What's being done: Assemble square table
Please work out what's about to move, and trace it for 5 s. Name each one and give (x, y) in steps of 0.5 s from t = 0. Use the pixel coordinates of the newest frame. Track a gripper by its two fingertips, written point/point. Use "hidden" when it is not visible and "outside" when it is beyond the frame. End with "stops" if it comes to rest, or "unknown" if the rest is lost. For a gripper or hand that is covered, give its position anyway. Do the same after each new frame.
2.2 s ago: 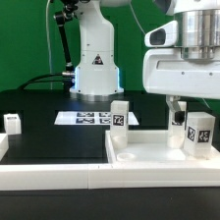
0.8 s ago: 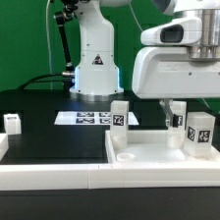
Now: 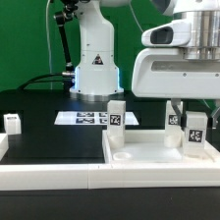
gripper: (187, 126)/(206, 126) (188, 126)/(206, 127) (188, 125)/(201, 128) (194, 125)/(199, 128) (190, 124)/(205, 130) (183, 125)/(216, 129) (182, 126)/outside (179, 125)/outside (179, 125)/(218, 125) (189, 125)/(208, 125) (187, 125)/(204, 126)

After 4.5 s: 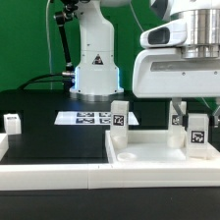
gripper: (189, 125)/(208, 125) (187, 125)/(204, 126) (187, 125)/(200, 127) (191, 124)/(197, 127) (192, 124)/(196, 127) (186, 123)/(201, 129) (179, 124)/(212, 128) (175, 127)/(216, 129) (174, 124)/(217, 124) (182, 123)/(215, 124) (188, 124)/(207, 124)

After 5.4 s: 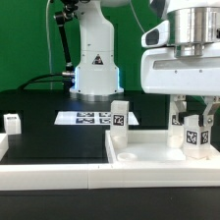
gripper: (187, 123)/(202, 125) (191, 122)/(198, 125) (193, 122)/(195, 125) (188, 119)/(203, 127) (182, 119)/(211, 127) (180, 121)/outside (186, 124)/outside (191, 125)/(212, 126) (192, 125)/(211, 126) (187, 125)/(205, 127) (187, 124)/(199, 127)

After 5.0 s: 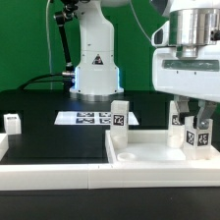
white table leg with markers: (198, 139) (198, 139) (198, 139) (198, 139) (198, 139) (198, 139) (197, 139) (194, 138) (187, 138) (181, 138) (182, 138)
white square tabletop: (157, 150) (157, 150) (157, 150) (157, 150) (157, 150) (157, 150) (157, 149) (155, 149) (150, 147) (146, 146) (147, 146)
gripper: (187, 124)/(199, 127) (189, 123)/(196, 127) (186, 122)/(200, 128) (179, 121)/(214, 128) (179, 122)/outside (180, 124)/outside (183, 125)/(216, 126) (190, 125)/(208, 126) (178, 123)/(196, 126) (170, 122)/(190, 126) (166, 113)/(206, 118)

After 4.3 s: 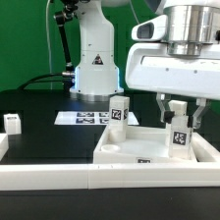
gripper: (172, 122)/(190, 126) (165, 117)/(201, 123) (161, 104)/(203, 108) (160, 106)/(202, 109) (115, 97)/(154, 99) (101, 97)/(139, 99) (57, 97)/(92, 99) (46, 97)/(78, 98) (32, 98)/(62, 97) (19, 101)/(50, 97) (6, 110)/(37, 108)

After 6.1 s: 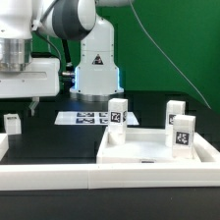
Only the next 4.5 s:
gripper: outside/(25, 116) (1, 127)/(32, 123) (8, 131)/(38, 126) (5, 126)/(36, 119) outside/(24, 120) outside/(24, 120) outside/(25, 123) outside/(27, 125) (6, 128)/(20, 126) (11, 127)/(25, 125)

